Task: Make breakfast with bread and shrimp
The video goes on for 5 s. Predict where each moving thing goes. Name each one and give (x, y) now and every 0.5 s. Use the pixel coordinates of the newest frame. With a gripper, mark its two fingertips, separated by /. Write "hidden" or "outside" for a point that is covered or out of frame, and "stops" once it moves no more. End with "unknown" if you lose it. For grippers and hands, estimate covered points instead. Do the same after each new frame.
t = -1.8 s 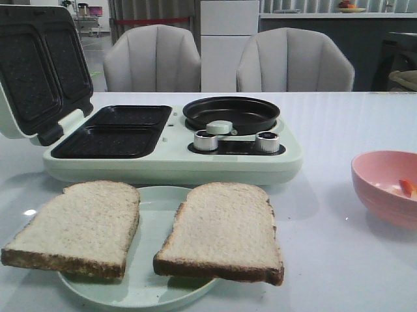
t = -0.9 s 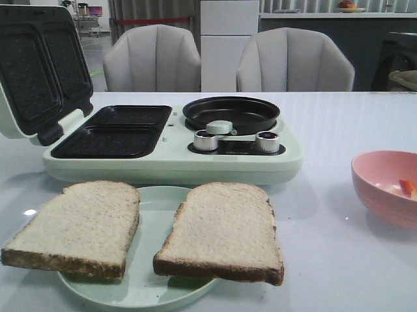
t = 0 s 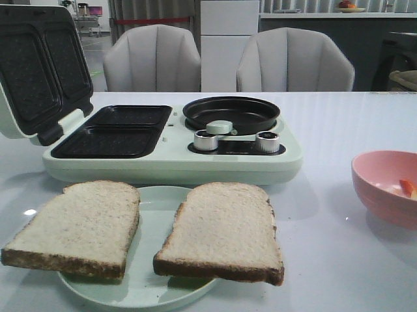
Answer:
bread slice: (77, 228) (77, 228) (77, 228) (77, 228) (77, 228) (80, 223) (82, 204) (91, 97) (117, 39) (131, 61) (143, 93)
left gripper: outside outside outside (25, 182)/(0, 253) (39, 204)/(19, 279) (51, 220)/(39, 271) (49, 196)/(44, 217) (40, 75)/(35, 98) (75, 13)/(72, 34) (103, 41)/(99, 62) (127, 81)/(123, 102)

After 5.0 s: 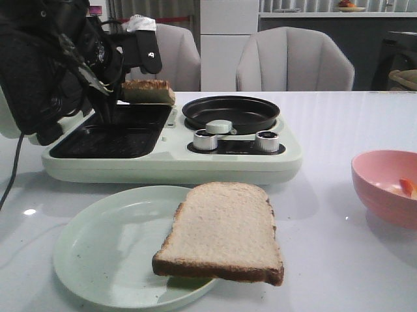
bread slice: (143, 92) (142, 100) (140, 108) stops
bread slice: (222, 233) (222, 233) (222, 233) (222, 233) (222, 233) (222, 233) (222, 233) (222, 233) (221, 234) (218, 193) (159, 95)
left gripper: (128, 81)/(124, 101) (112, 85)/(107, 106) (97, 90)/(91, 111) (48, 81)/(58, 106) outside outside outside outside outside outside outside
right gripper: outside outside outside outside outside outside (301, 190)/(361, 212) (273, 210)/(316, 226) (246, 230)/(271, 239) (245, 169)/(270, 179) (190, 78)/(209, 93)

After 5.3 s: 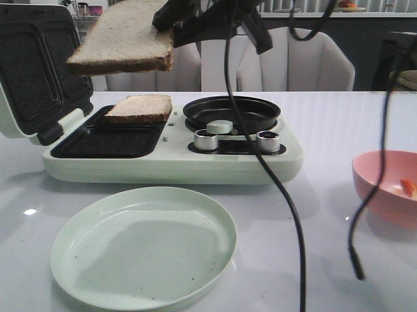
bread slice: (124, 38) (97, 108) (100, 133) stops
mint green sandwich maker lid: (40, 73) (40, 73) (40, 73) (40, 73) (40, 73) (40, 73) (40, 73) (40, 73) (40, 73) (58, 80) (98, 96)
right gripper: (157, 24)/(173, 42) (121, 98)/(135, 109) (142, 76)/(172, 97) (168, 6)/(204, 23) outside outside outside outside outside outside outside

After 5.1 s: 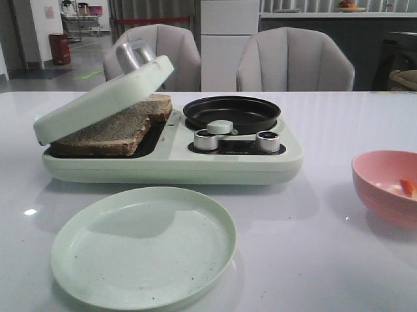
mint green sandwich maker lid: (106, 99) (111, 113) stops
pink bowl: (391, 189) (391, 189) (391, 189) (391, 189) (391, 189) (391, 189) (391, 189) (378, 158) (319, 23) (268, 23) (235, 41)
orange shrimp: (409, 189) (409, 189) (409, 189) (409, 189) (409, 189) (409, 189) (409, 189) (396, 160) (310, 31) (267, 46) (241, 79)
orange shrimp: (397, 193) (397, 193) (397, 193) (397, 193) (397, 193) (397, 193) (397, 193) (381, 165) (299, 38) (255, 47) (227, 73)

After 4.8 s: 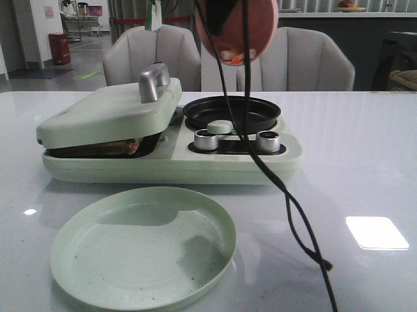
pink bowl: (237, 25) (233, 66) (228, 15) (233, 8) (266, 11) (314, 18) (389, 130) (384, 179) stops
orange shrimp: (242, 57) (238, 112) (232, 123) stops
orange shrimp: (229, 55) (224, 101) (215, 43) (221, 93) (213, 107) (207, 119) stops
right gripper: (215, 34)/(206, 27) (212, 84)/(201, 76) (205, 22)/(196, 16) (212, 5)/(202, 1) outside outside outside outside (404, 104)/(416, 104) outside outside

